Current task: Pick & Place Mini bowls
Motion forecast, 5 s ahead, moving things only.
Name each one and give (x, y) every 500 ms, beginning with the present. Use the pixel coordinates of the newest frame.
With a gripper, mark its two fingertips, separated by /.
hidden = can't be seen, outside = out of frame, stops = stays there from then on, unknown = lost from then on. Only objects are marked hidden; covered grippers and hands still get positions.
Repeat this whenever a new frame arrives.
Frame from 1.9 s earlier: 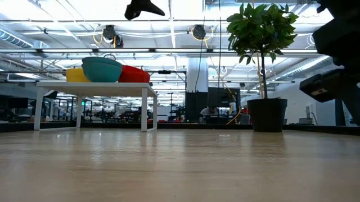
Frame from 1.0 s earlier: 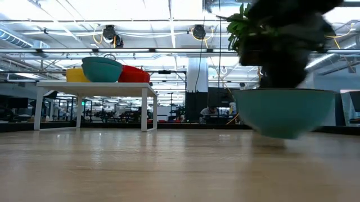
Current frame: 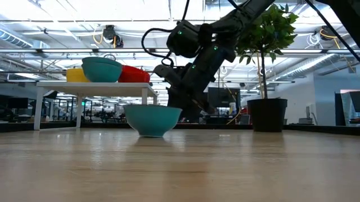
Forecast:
teal bowl: (152, 120) (152, 121) (152, 121) (152, 121) (152, 121) (152, 121) (154, 121) (152, 113) (134, 92) (116, 71) (102, 55)
robot's left gripper: outside outside (134, 34)/(131, 23) (136, 81)/(120, 76) (141, 110)/(122, 111) (148, 117)/(134, 120) (144, 121)/(137, 122) (143, 113)/(142, 113) (157, 53)/(157, 52) (127, 47)/(128, 46) (109, 56)/(109, 56)
robot's right gripper: (166, 129)/(168, 130) (174, 92)/(181, 100) (228, 47)/(231, 52) (262, 61)/(265, 68) (275, 80)/(276, 86) (276, 76)/(275, 83) (273, 81)/(273, 88) (274, 85)/(273, 91) stops

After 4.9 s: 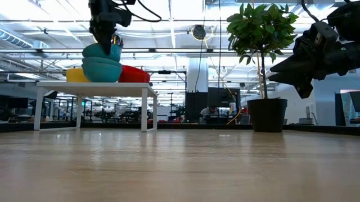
teal bowl: (102, 54) (102, 56) (102, 58) (102, 59) (103, 62) stops
robot's left gripper: (109, 56)/(109, 56) (109, 56)/(109, 56) (110, 59)/(110, 59) (110, 61)/(111, 61) (105, 51)/(108, 49) (132, 43)/(137, 43) (132, 66)/(139, 67) (136, 69)/(142, 69) (139, 60)/(146, 59) (140, 70)/(147, 70) (132, 39)/(139, 37)

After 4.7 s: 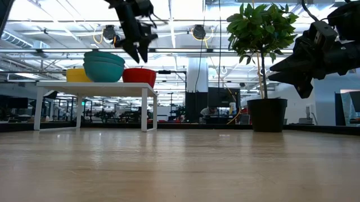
robot's left gripper: (140, 65)/(147, 65) (120, 22)/(126, 19) (109, 17)/(115, 12) (109, 8)/outside (98, 8)/outside (101, 20)/(98, 8) (93, 28)/(89, 17) (93, 30)/(87, 17) (93, 42)/(87, 30) (94, 46)/(90, 37) (94, 46)/(90, 38)
robot's right gripper: (274, 84)/(274, 91) (274, 84)/(274, 91) (274, 85)/(274, 91) (275, 85)/(274, 91) (275, 85)/(274, 91) (275, 85)/(274, 91) (276, 90)/(276, 96) (276, 90)/(276, 96) (276, 90)/(275, 96) (269, 77)/(270, 80) (269, 77)/(270, 81)

